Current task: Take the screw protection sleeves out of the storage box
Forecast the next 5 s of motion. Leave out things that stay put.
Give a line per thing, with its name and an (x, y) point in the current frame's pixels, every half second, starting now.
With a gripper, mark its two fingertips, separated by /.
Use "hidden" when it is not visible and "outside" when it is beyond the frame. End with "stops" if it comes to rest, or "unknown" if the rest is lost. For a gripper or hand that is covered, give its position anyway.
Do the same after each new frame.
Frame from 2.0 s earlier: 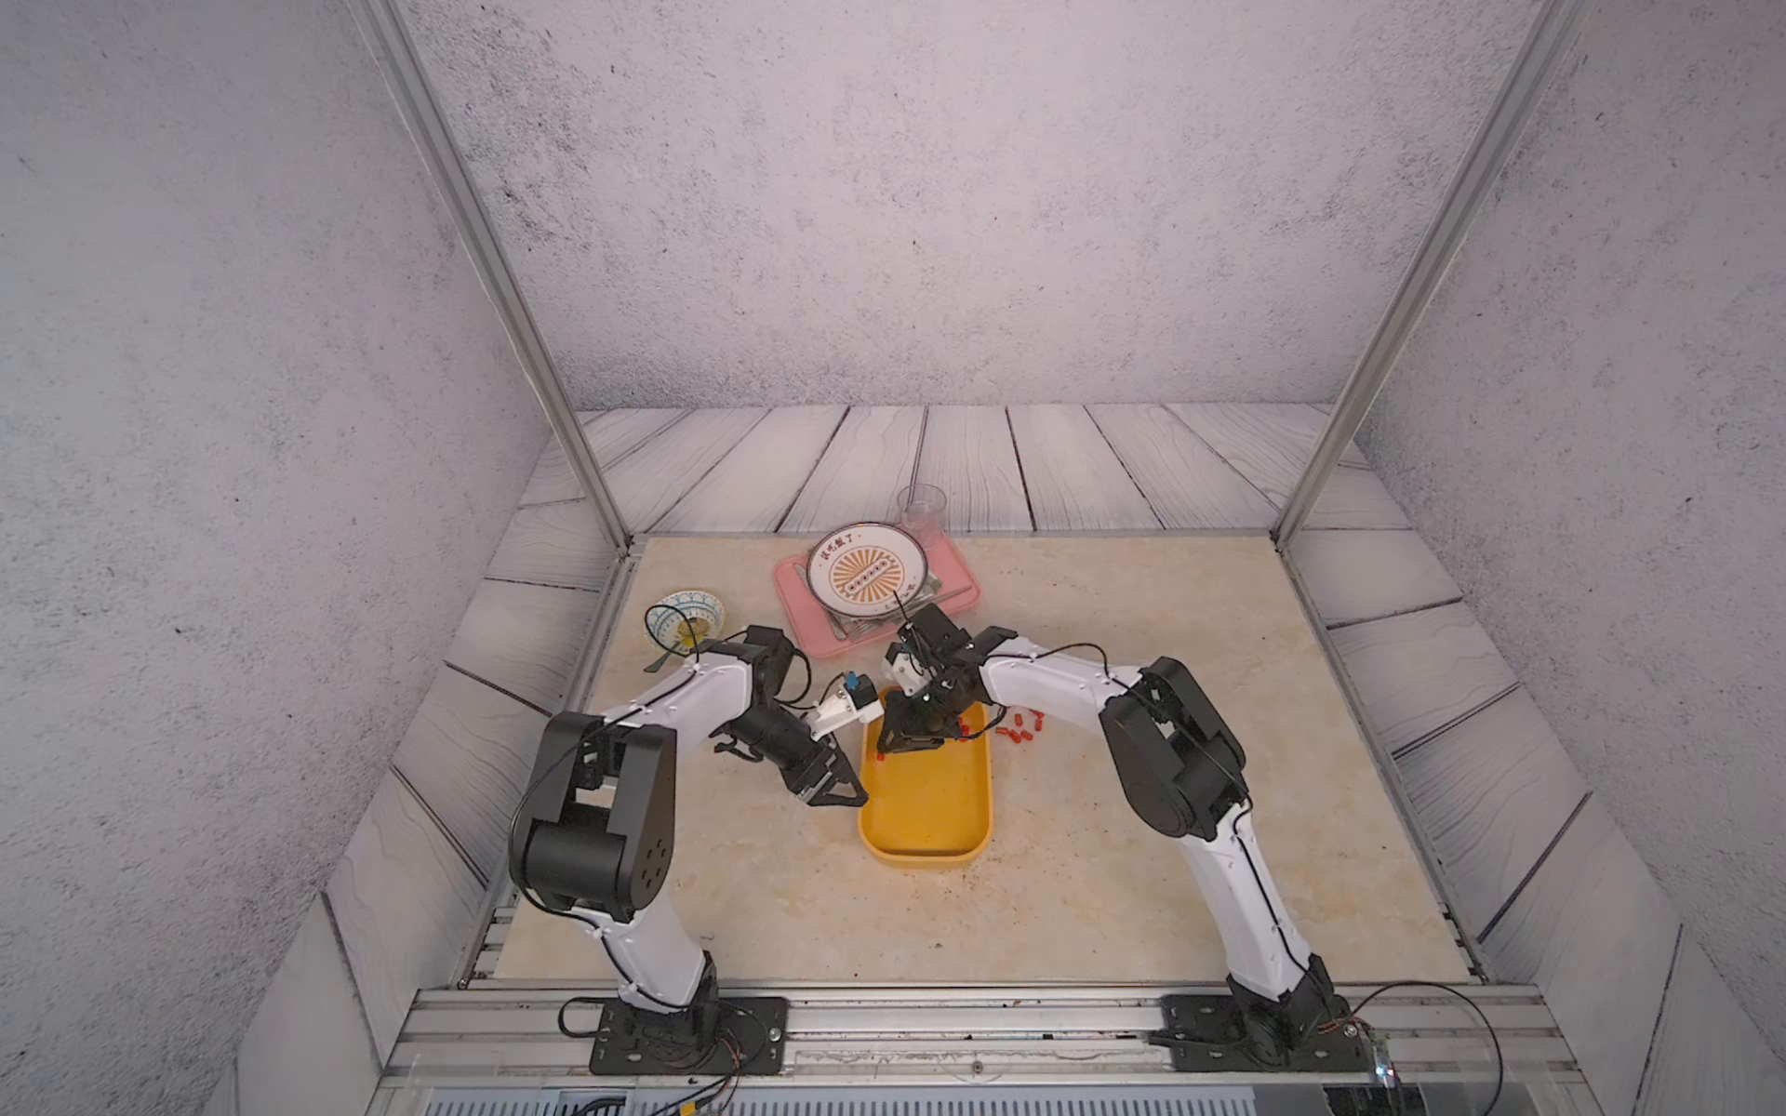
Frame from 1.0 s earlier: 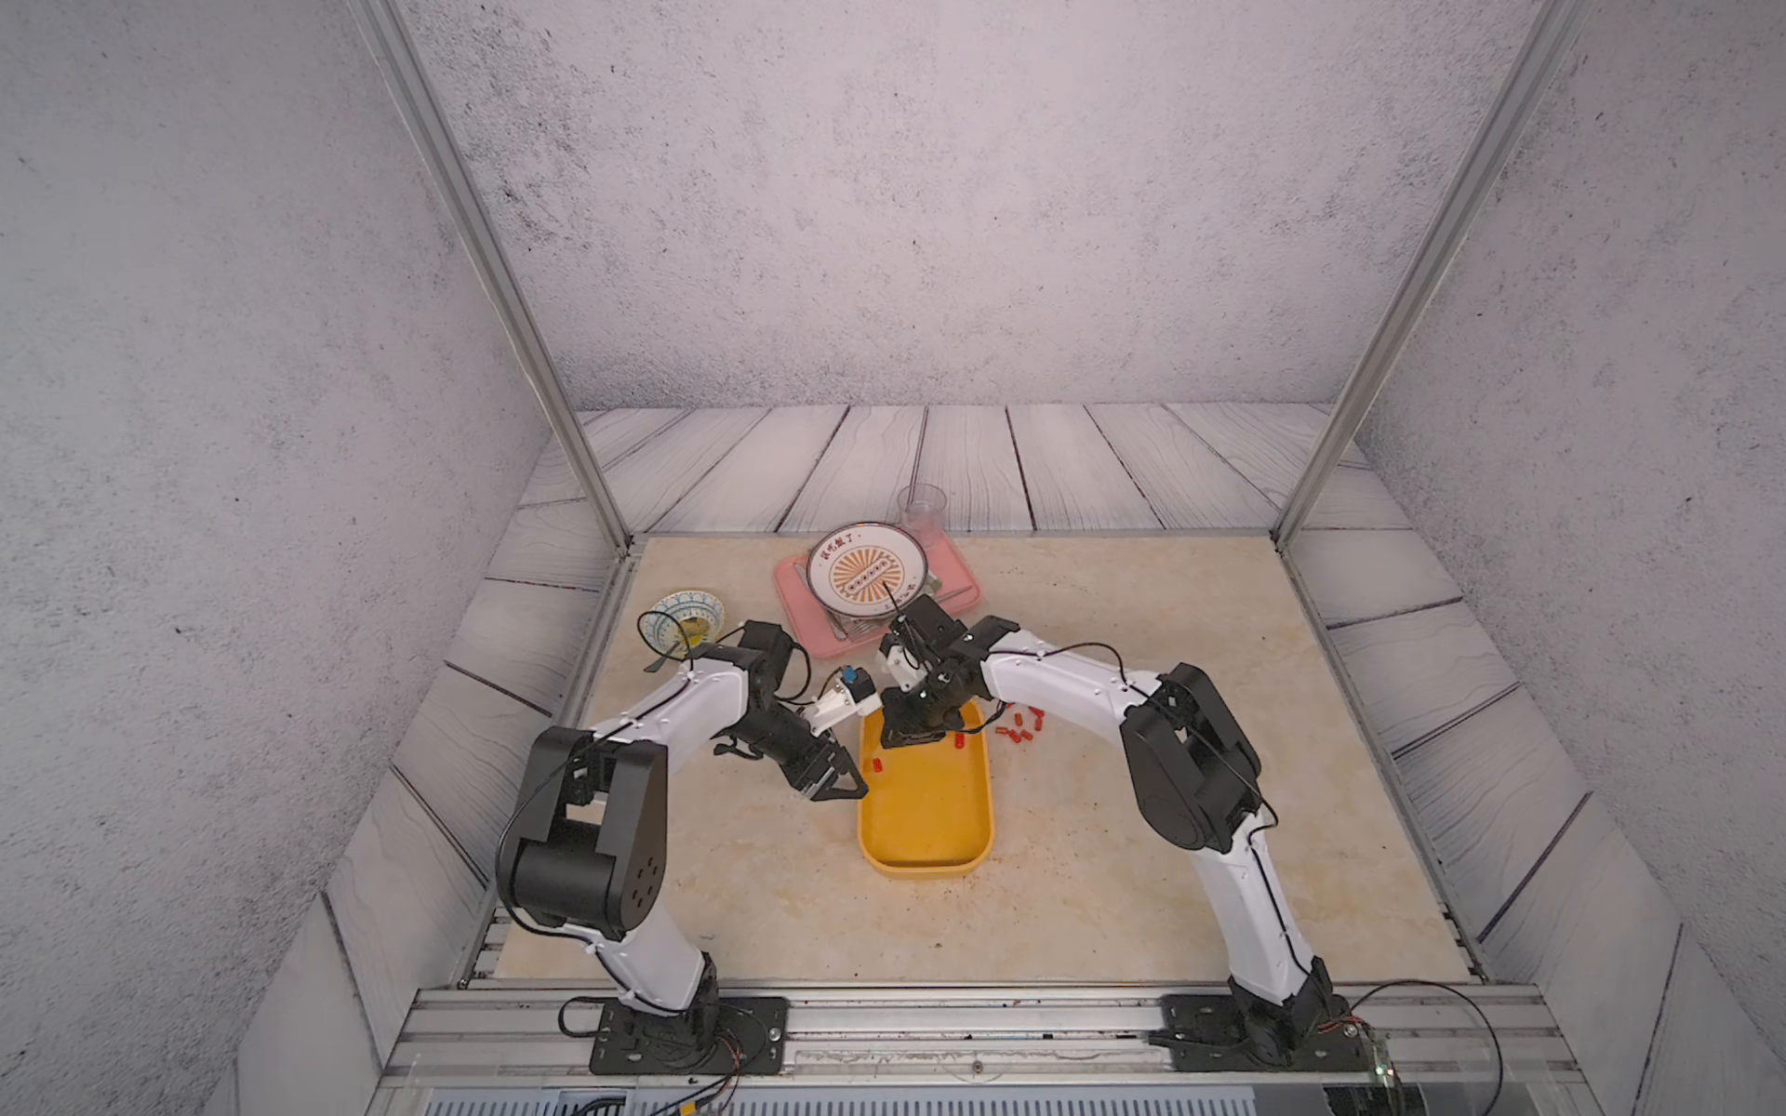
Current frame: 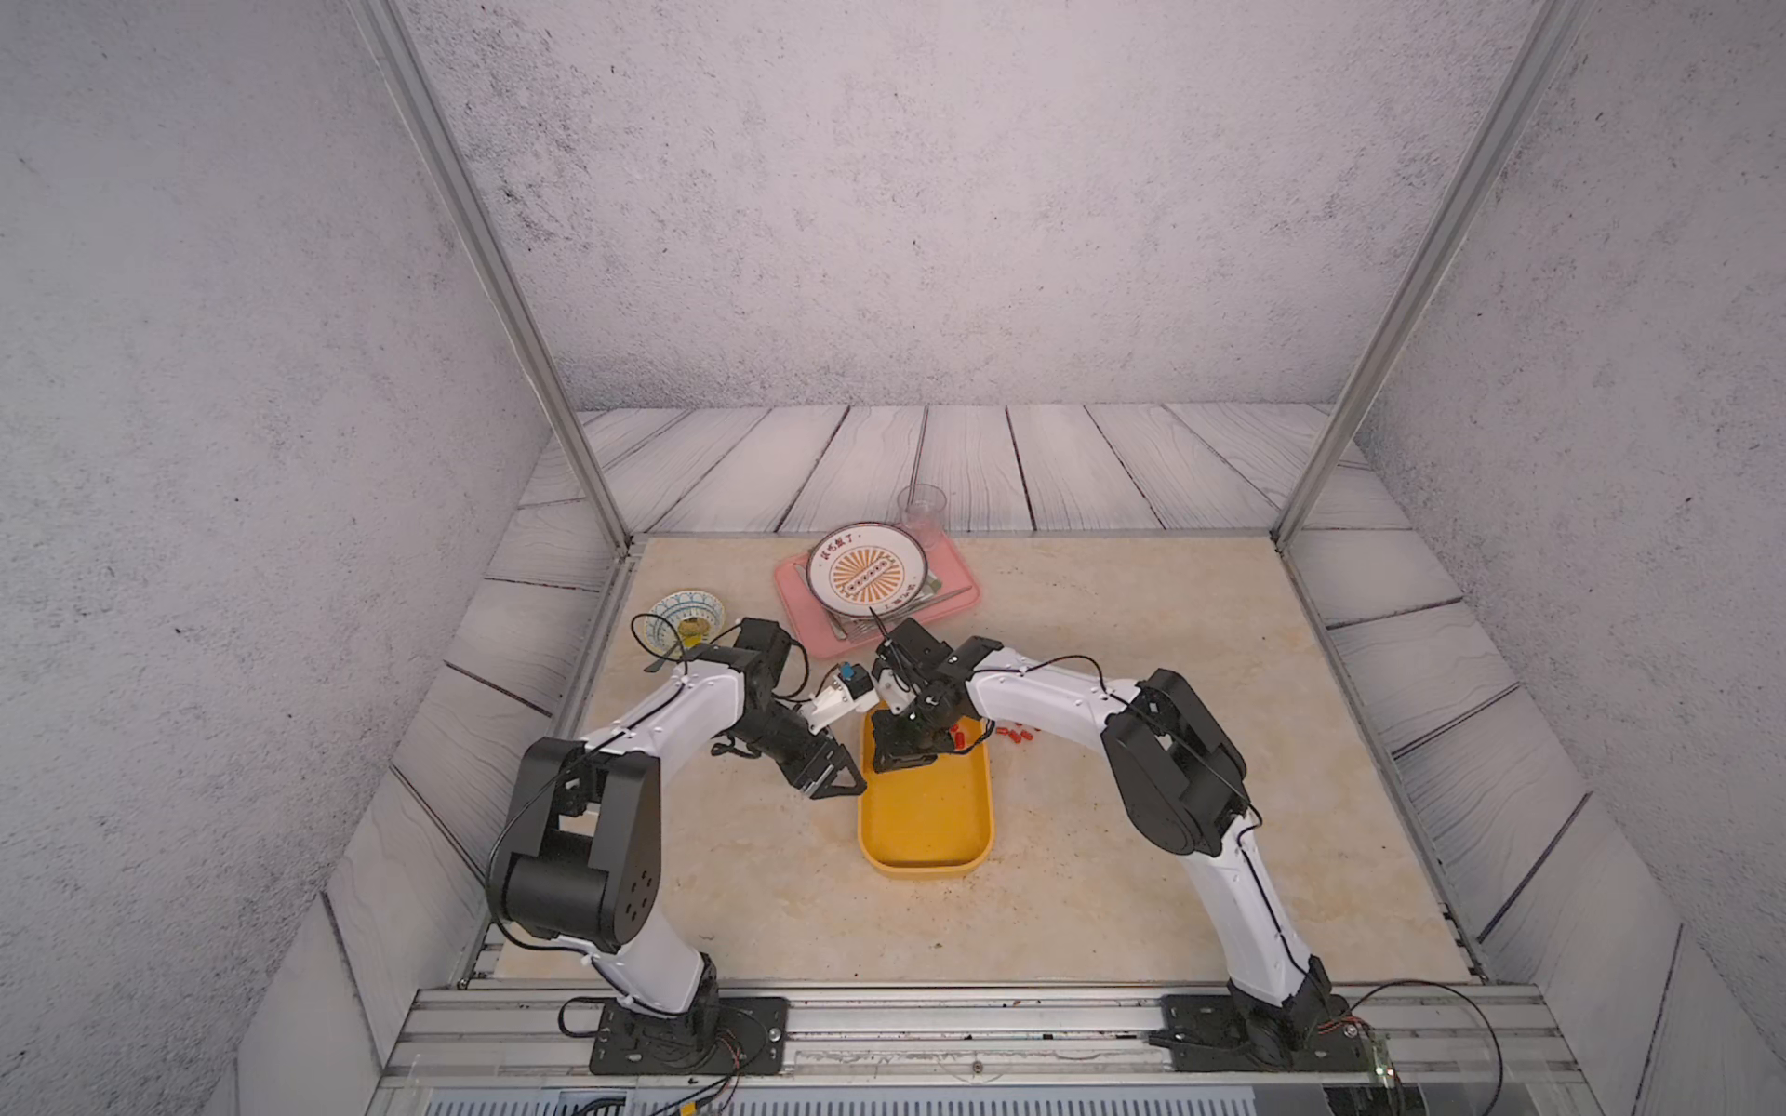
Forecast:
red screw sleeve: (879, 764) (879, 764) (877, 762) (882, 756) (911, 725) (997, 712) (1030, 717) (1021, 704) stops
robot's left gripper: (843, 766)/(863, 790) (843, 766)/(862, 791) (840, 764)/(860, 789) (838, 763)/(858, 789) (842, 753)/(859, 783) (873, 736)/(887, 770) (890, 738)/(905, 772) (886, 737)/(902, 771) (904, 751)/(917, 790) (932, 738)/(936, 771) (950, 749)/(952, 777)
robot's right gripper: (873, 769)/(885, 767) (870, 766)/(882, 765) (877, 764)/(882, 763) (882, 758)/(884, 758) (897, 736)/(899, 735) (1013, 697)/(1014, 696) (1035, 719)/(1038, 717) (1026, 712)/(1034, 707) (1024, 715)/(1039, 706) (1056, 692)/(1093, 667) (1049, 714)/(1077, 681)

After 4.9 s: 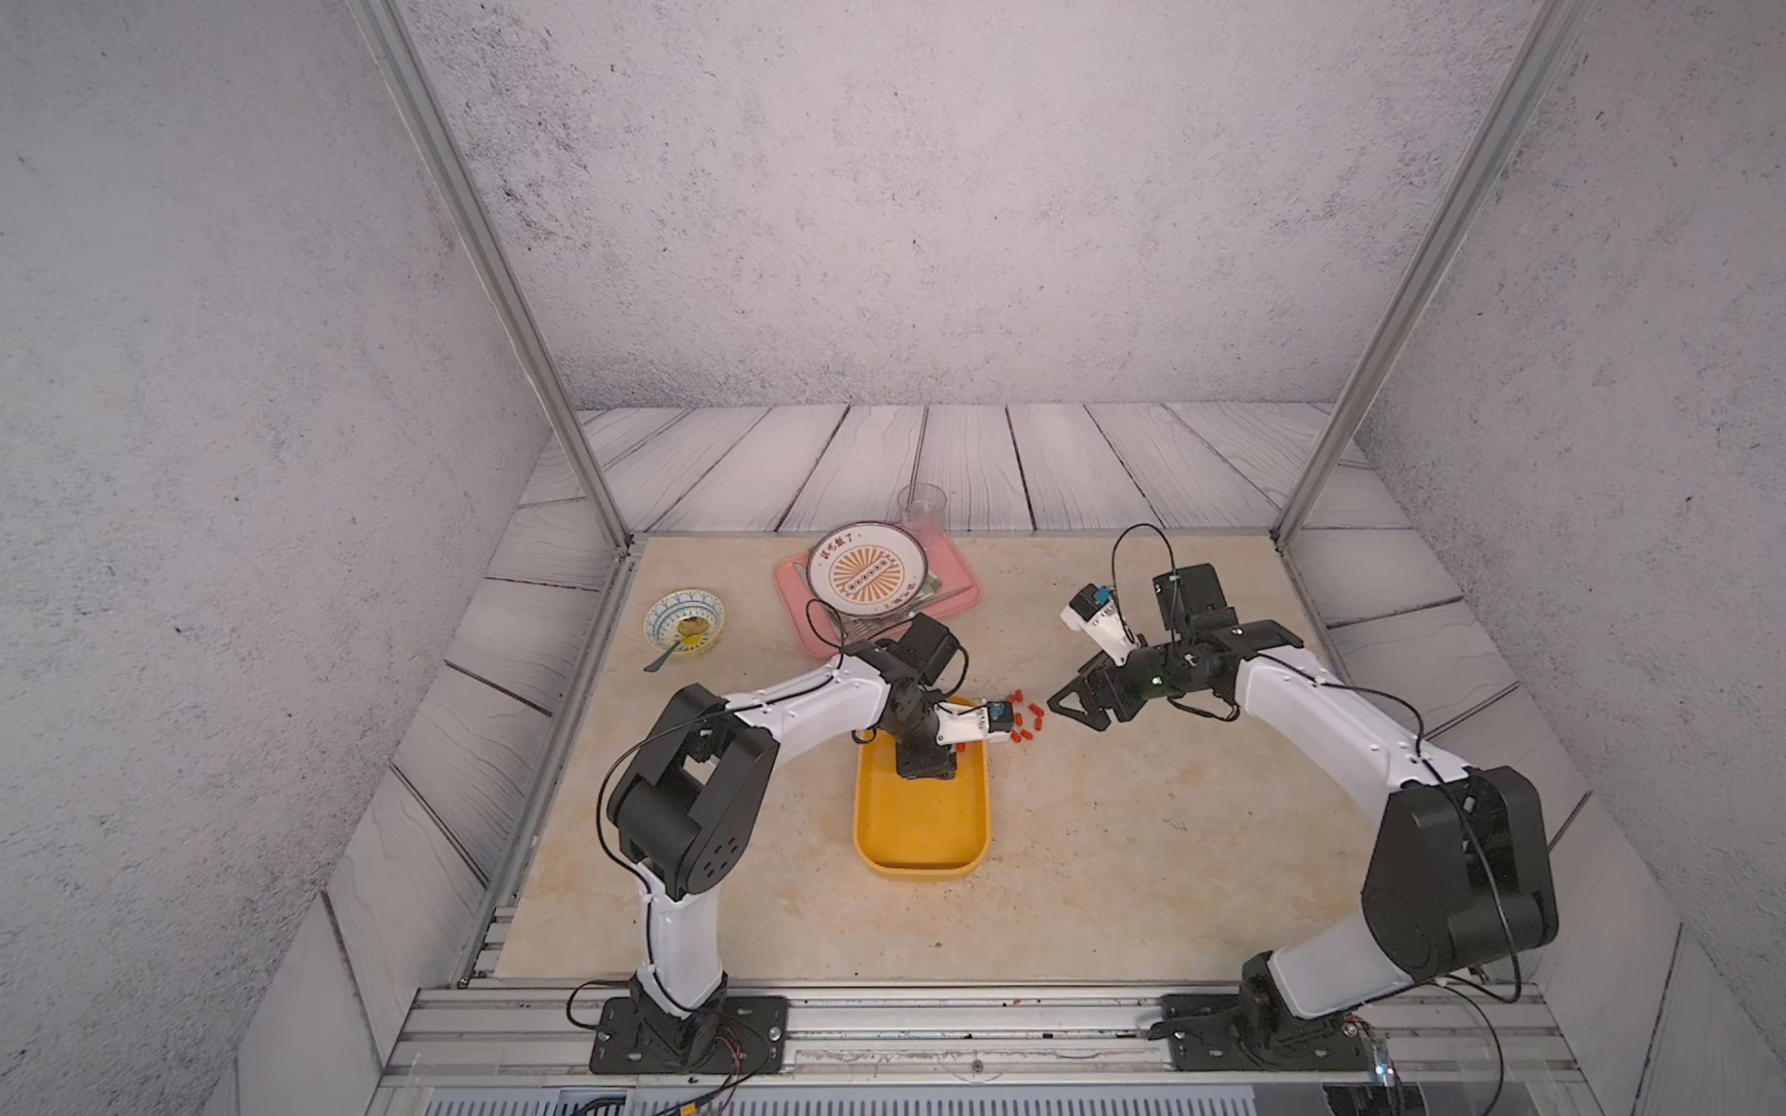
robot's left gripper: (947, 747)/(950, 777) (955, 745)/(957, 773) (957, 743)/(957, 768) (959, 737)/(958, 760) (964, 727)/(964, 750) (964, 734)/(964, 748) (964, 732)/(964, 737) (954, 735)/(954, 740) (960, 728)/(962, 732) (951, 714)/(953, 717) (968, 693)/(972, 696)
robot's right gripper: (1050, 707)/(1081, 676) (1053, 747)/(1070, 699) (1053, 743)/(1071, 694) (1054, 743)/(1071, 694) (1054, 743)/(1072, 694) (1055, 743)/(1073, 694) (1055, 743)/(1073, 695) stops

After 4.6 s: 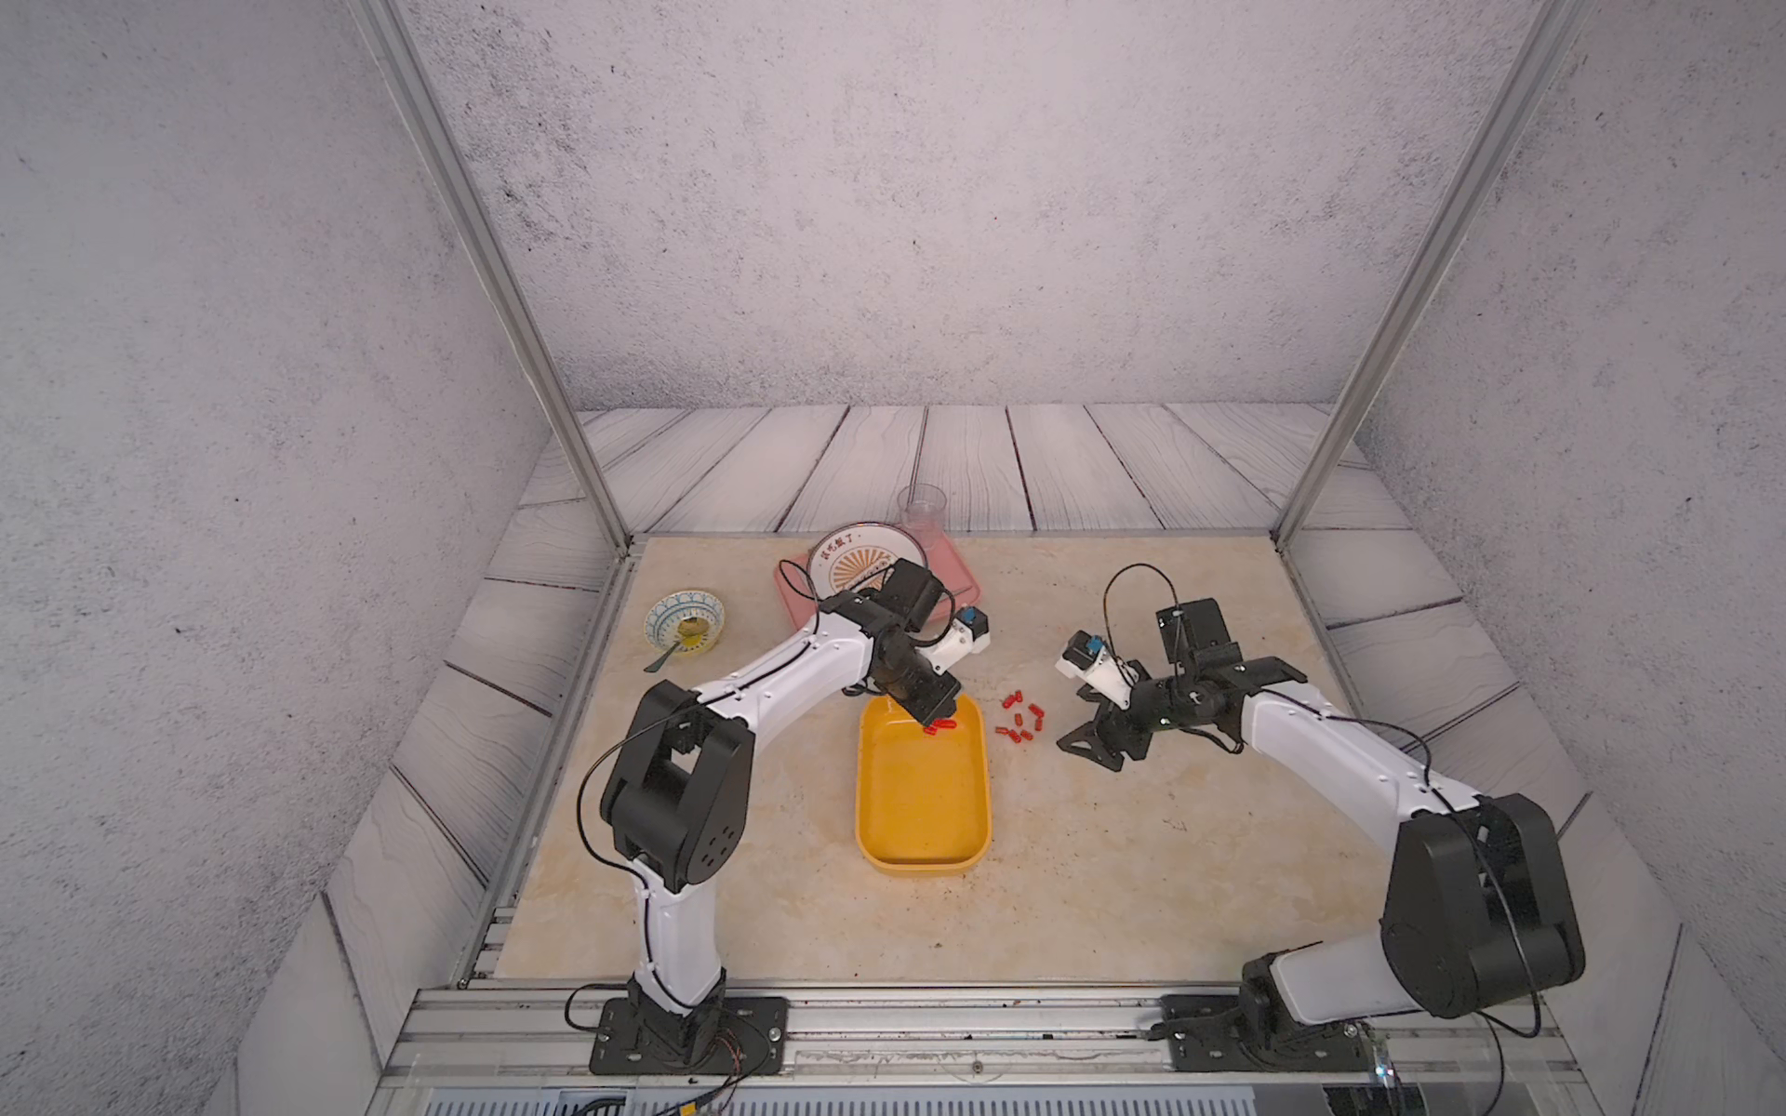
robot's left gripper: (949, 709)/(951, 712) (977, 693)/(980, 695) (1036, 706)/(1039, 709) (1039, 731)/(1044, 738) (1033, 721)/(1044, 736) (948, 724)/(955, 740) (925, 738)/(927, 750) stops
robot's right gripper: (1060, 745)/(1080, 697) (1073, 733)/(1098, 688) (1128, 697)/(1167, 666) (1143, 684)/(1188, 656) stops

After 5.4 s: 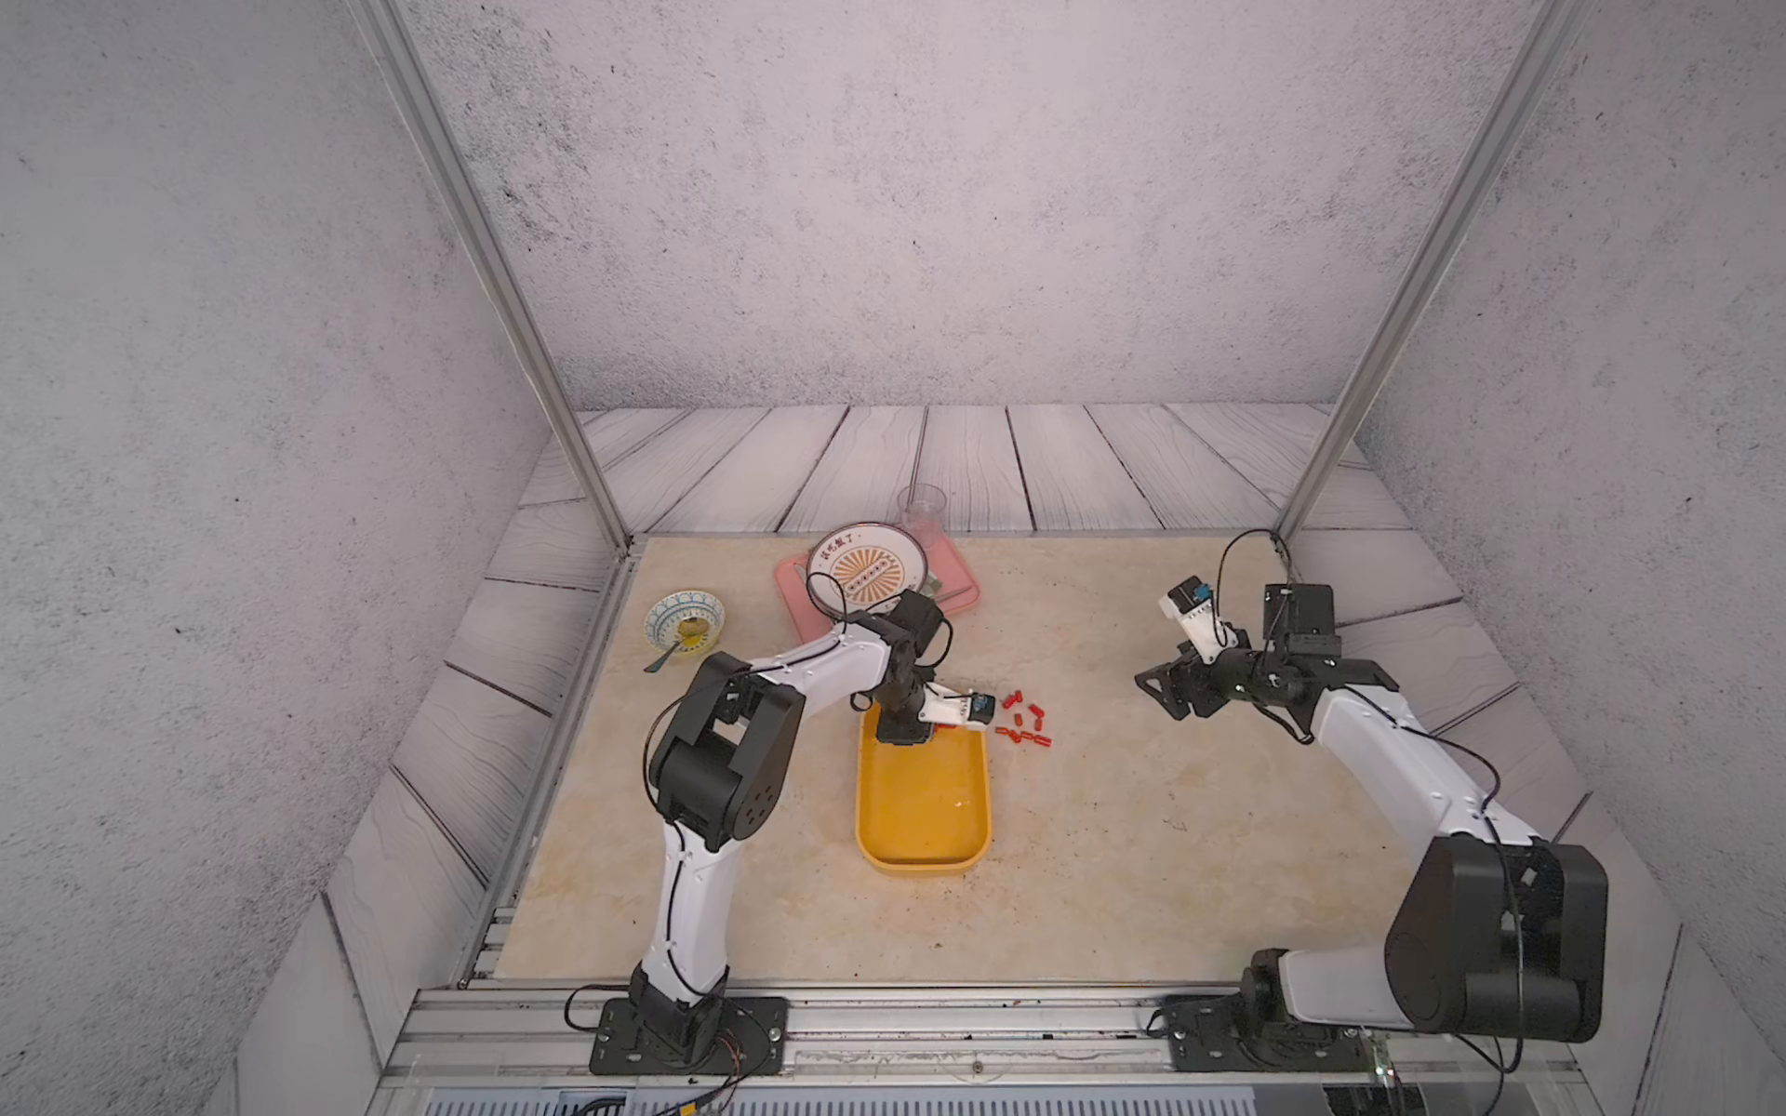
robot's left gripper: (927, 731)/(926, 739) (932, 730)/(931, 737) (931, 721)/(930, 729) (932, 720)/(931, 728) (923, 742)/(920, 750) (933, 721)/(931, 732) (931, 725)/(928, 736) (928, 730)/(927, 734) (928, 726)/(928, 728) (990, 719)/(990, 721) (1028, 745)/(1028, 749)
robot's right gripper: (1139, 680)/(1181, 651) (1139, 680)/(1181, 651) (1139, 680)/(1181, 651) (1139, 680)/(1181, 651) (1140, 680)/(1182, 651) (1140, 680)/(1182, 651) (1140, 679)/(1182, 651) (1140, 679)/(1182, 650) (1140, 679)/(1182, 650) (1151, 674)/(1198, 649) (1181, 664)/(1235, 647)

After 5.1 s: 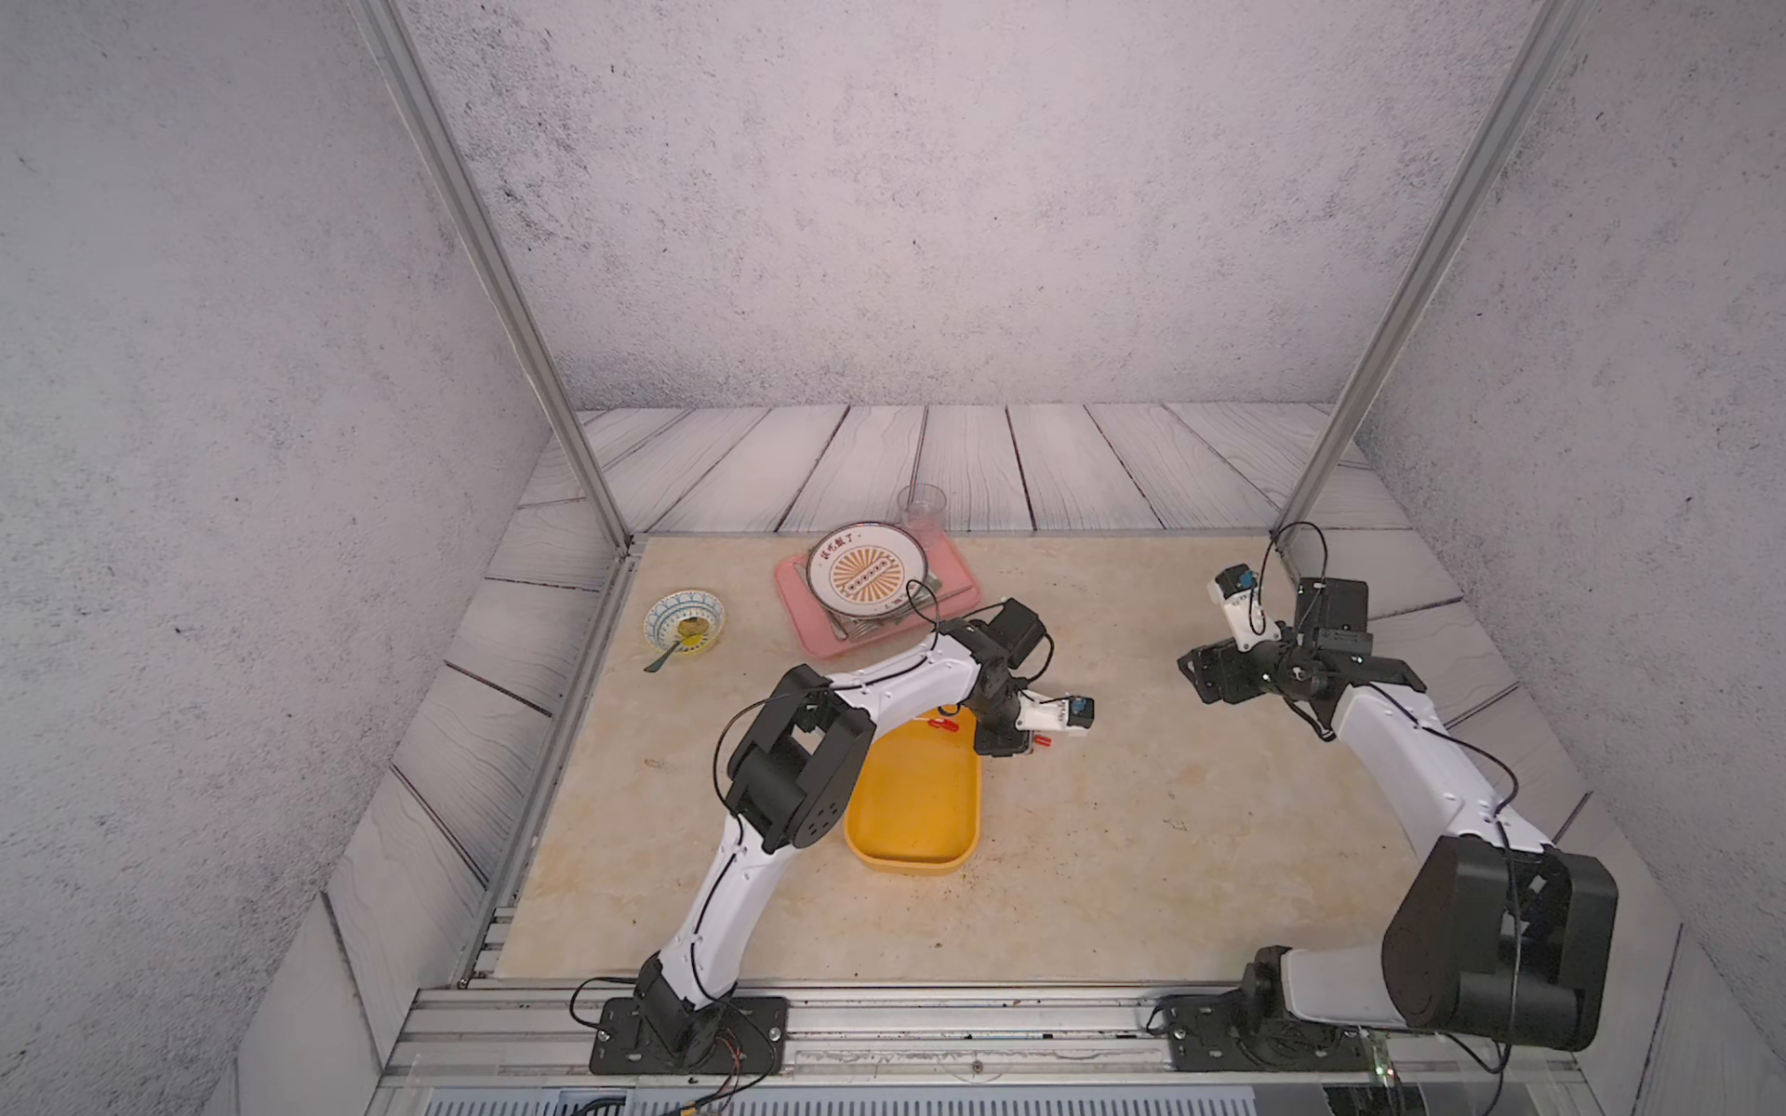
robot's left gripper: (1027, 747)/(1027, 751) (1028, 737)/(1027, 754) (936, 710)/(936, 725) (931, 726)/(928, 739) (934, 716)/(932, 728) (936, 712)/(934, 724) (936, 713)/(933, 725) (930, 724)/(927, 736) (930, 726)/(926, 738) (928, 729)/(928, 732) (952, 708)/(952, 710)
robot's right gripper: (1181, 664)/(1235, 647) (1179, 664)/(1232, 647) (1160, 668)/(1206, 646) (1134, 682)/(1170, 652) (1131, 687)/(1164, 656) (1066, 733)/(1087, 690) (1044, 743)/(1064, 701) (1039, 748)/(1058, 706) (1038, 752)/(1056, 709) (1040, 752)/(1058, 709) (1055, 731)/(1079, 692)

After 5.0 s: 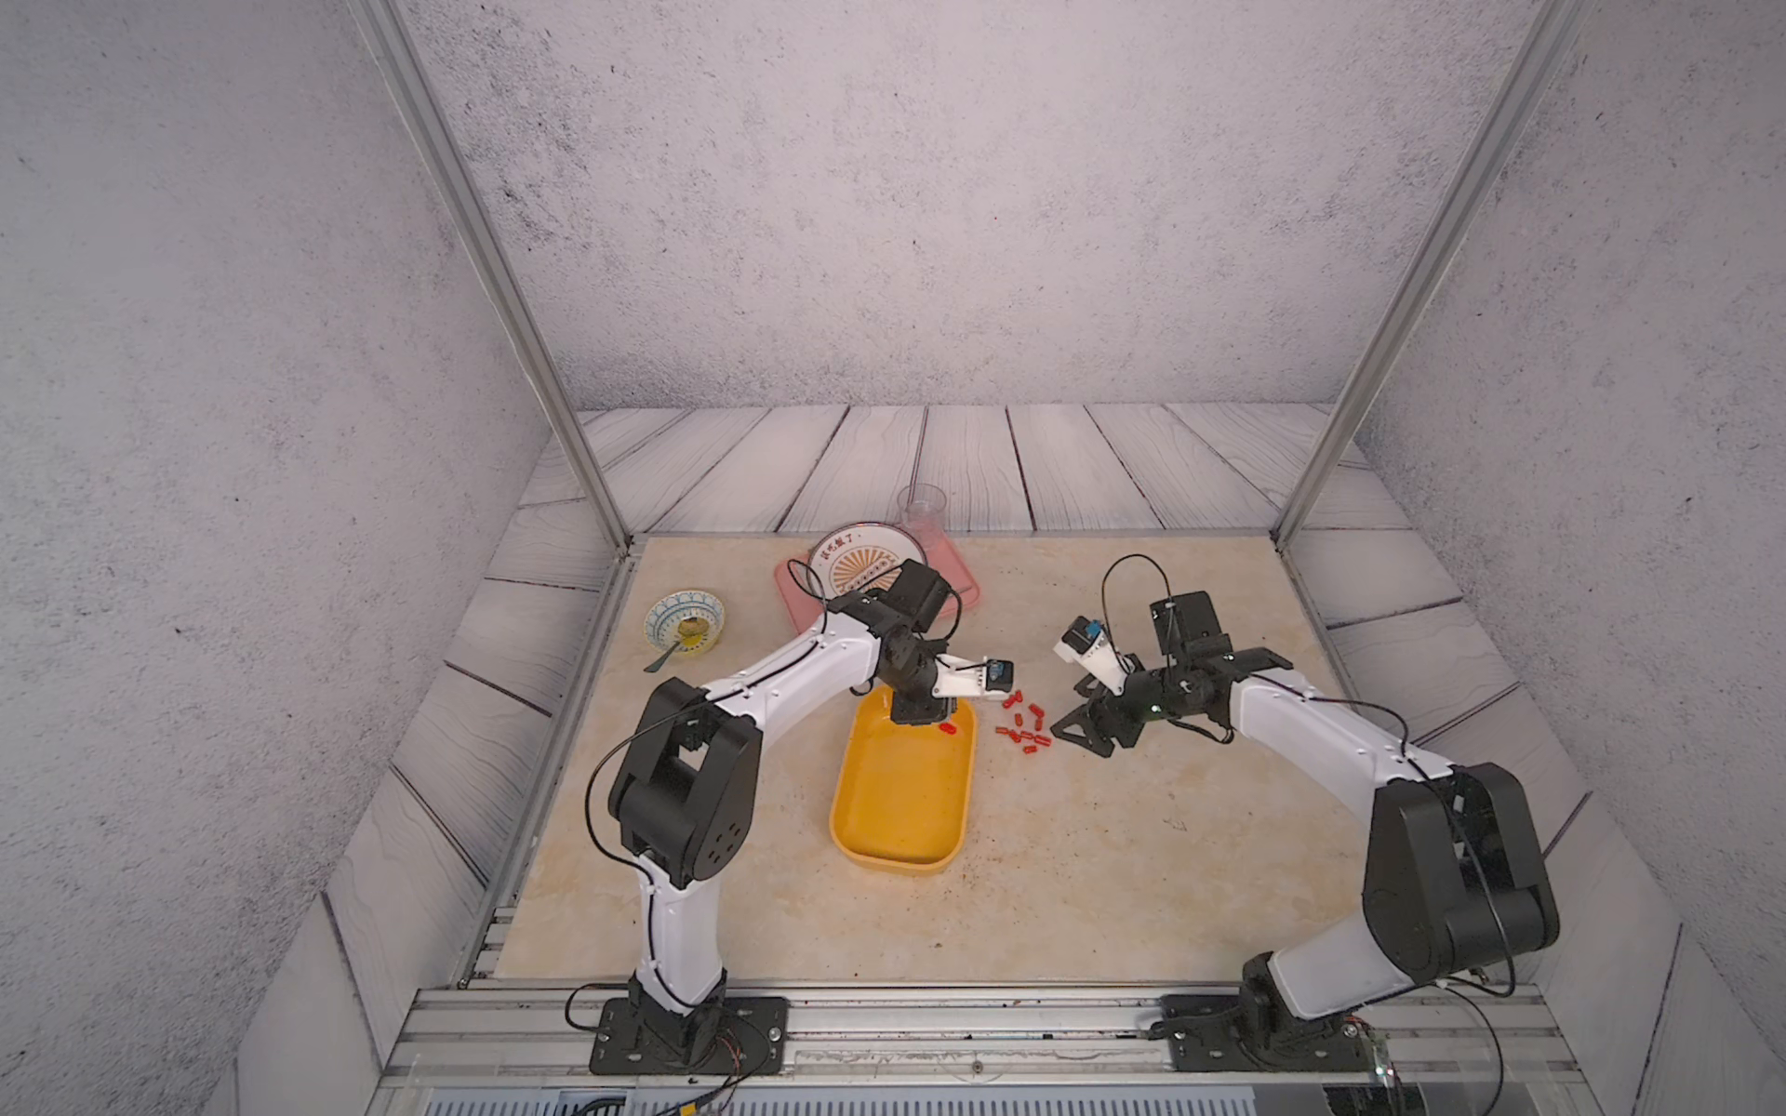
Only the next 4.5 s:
robot's left gripper: (952, 708)/(952, 710) (1030, 737)/(1029, 740) (1020, 742)/(1018, 756) (971, 711)/(970, 726) (939, 736)/(936, 750) (942, 728)/(939, 741) (948, 720)/(945, 733) (947, 725)/(945, 734) (945, 722)/(944, 725) (1009, 708)/(1009, 713)
robot's right gripper: (1055, 731)/(1079, 692) (1116, 683)/(1154, 664) (1117, 683)/(1156, 665) (1116, 683)/(1154, 664) (1057, 730)/(1078, 692) (1047, 745)/(1064, 701) (1050, 747)/(1067, 703) (1051, 748)/(1068, 704) (1052, 747)/(1070, 703) (1087, 708)/(1117, 677)

